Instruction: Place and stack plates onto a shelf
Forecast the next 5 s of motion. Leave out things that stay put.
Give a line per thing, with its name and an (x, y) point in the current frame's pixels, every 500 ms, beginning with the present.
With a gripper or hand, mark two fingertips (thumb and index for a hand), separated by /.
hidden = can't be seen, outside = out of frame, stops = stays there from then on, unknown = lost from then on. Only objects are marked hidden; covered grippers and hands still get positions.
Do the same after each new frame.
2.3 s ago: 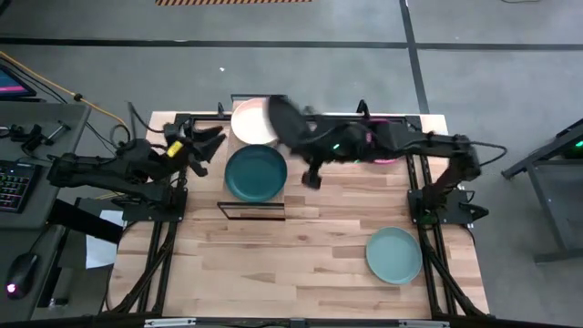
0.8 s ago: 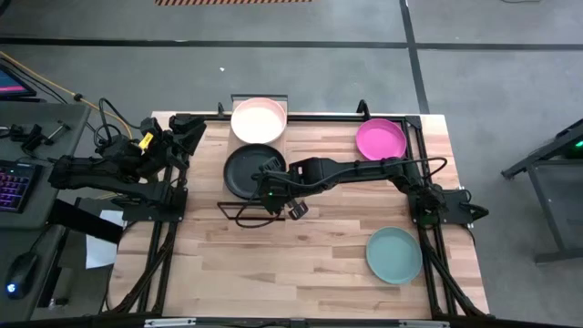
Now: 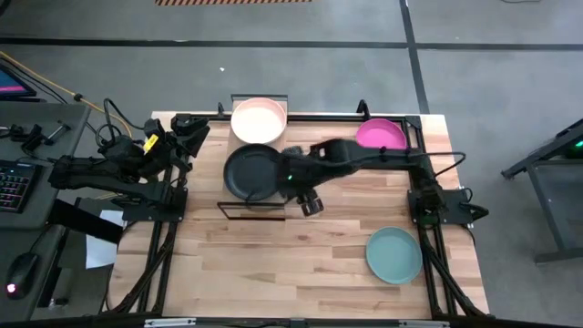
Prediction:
magenta plate: (381, 140) (381, 140) (381, 140) (381, 140) (381, 140) (381, 140) (377, 140) (362, 132) (343, 109) (296, 129) (260, 161)
robot's left gripper: (208, 120)/(209, 127) (212, 125)/(213, 132) (232, 150)/(231, 159) (235, 149)/(235, 157) (235, 149)/(236, 157) (235, 149)/(236, 157) (235, 148)/(235, 155) (234, 146)/(235, 153) (214, 129)/(212, 136) (189, 110)/(185, 115) (198, 112)/(196, 120)
robot's right gripper: (292, 194)/(287, 181) (311, 177)/(311, 164) (329, 177)/(333, 166) (346, 161)/(355, 156) (375, 160)/(384, 167) (382, 160)/(387, 170) (387, 161)/(388, 163) (381, 147)/(381, 147) (369, 114)/(369, 114) (326, 117)/(326, 117) (280, 148)/(280, 148)

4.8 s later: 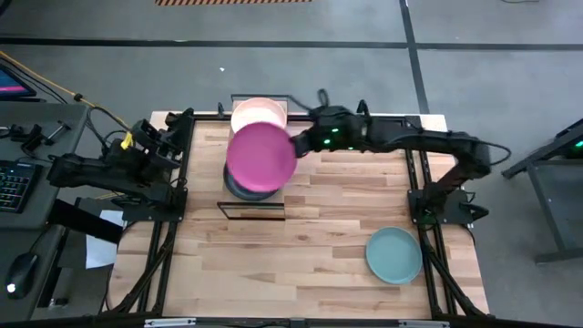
magenta plate: (261, 157) (257, 166) (254, 171) stops
light blue plate: (394, 255) (394, 255) (394, 255) (394, 255) (394, 255) (394, 255) (394, 255) (394, 255) (394, 256) (386, 247) (359, 194)
robot's left gripper: (193, 110)/(191, 117) (199, 113)/(197, 120) (200, 113)/(197, 120) (203, 115)/(201, 122) (248, 158)/(248, 168) (249, 155)/(249, 164) (249, 155)/(249, 164) (248, 154)/(249, 164) (248, 153)/(249, 163) (248, 152)/(250, 162) (235, 132)/(236, 142)
robot's right gripper: (291, 138)/(291, 138) (280, 155)/(280, 155) (279, 154)/(281, 154) (282, 142)/(289, 137) (319, 162)/(324, 149) (323, 174)/(329, 163) (378, 242)/(388, 235) (371, 273)/(383, 269) (369, 274)/(380, 270) (372, 271)/(373, 271) (350, 220)/(350, 220)

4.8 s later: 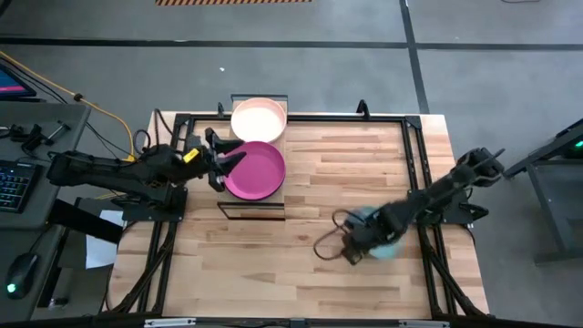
light blue plate: (374, 232) (336, 136) (300, 120) (263, 105) (260, 111) (256, 118) stops
human hand: outside outside outside (324, 325)/(337, 319) (316, 325)/(327, 319) (307, 324)/(317, 319) outside outside outside outside outside
robot's left gripper: (244, 143)/(245, 152) (223, 128)/(220, 137) (208, 121)/(203, 130) (208, 122)/(203, 130) (209, 122)/(204, 130) (209, 122)/(204, 130) (209, 122)/(204, 130) (215, 125)/(211, 133) (226, 131)/(224, 140) (232, 138)/(231, 147) (237, 147)/(236, 156)
robot's right gripper: (360, 248)/(360, 248) (340, 166)/(340, 166) (301, 134)/(301, 134) (287, 122)/(287, 122) (282, 132)/(282, 132) (278, 132)/(277, 132) (278, 130)/(273, 122) (307, 145)/(304, 134) (339, 177)/(338, 168) (316, 195)/(316, 189) (308, 163)/(309, 152)

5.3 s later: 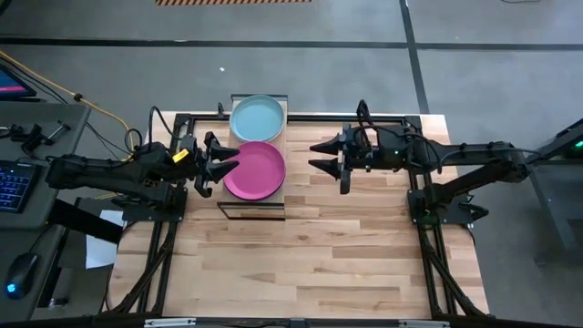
robot's left gripper: (239, 151)/(238, 160) (217, 154)/(217, 154) (221, 159)/(221, 159) (215, 161)/(215, 161) (219, 169)/(219, 169) (219, 173)/(219, 173) (228, 188)/(228, 188) (228, 193)/(228, 193) stops
robot's right gripper: (310, 161)/(311, 149) (310, 165)/(312, 154) (310, 164)/(311, 154) (310, 166)/(312, 157) (310, 166)/(312, 157) (311, 169)/(313, 160) (311, 168)/(313, 160) (311, 168)/(313, 160) (317, 173)/(319, 167) (351, 173)/(351, 173) (358, 183)/(358, 183)

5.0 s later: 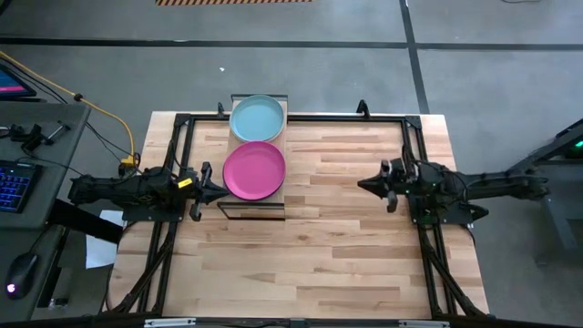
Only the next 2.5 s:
robot's right gripper: (358, 183)/(358, 183) (363, 191)/(363, 191) stops

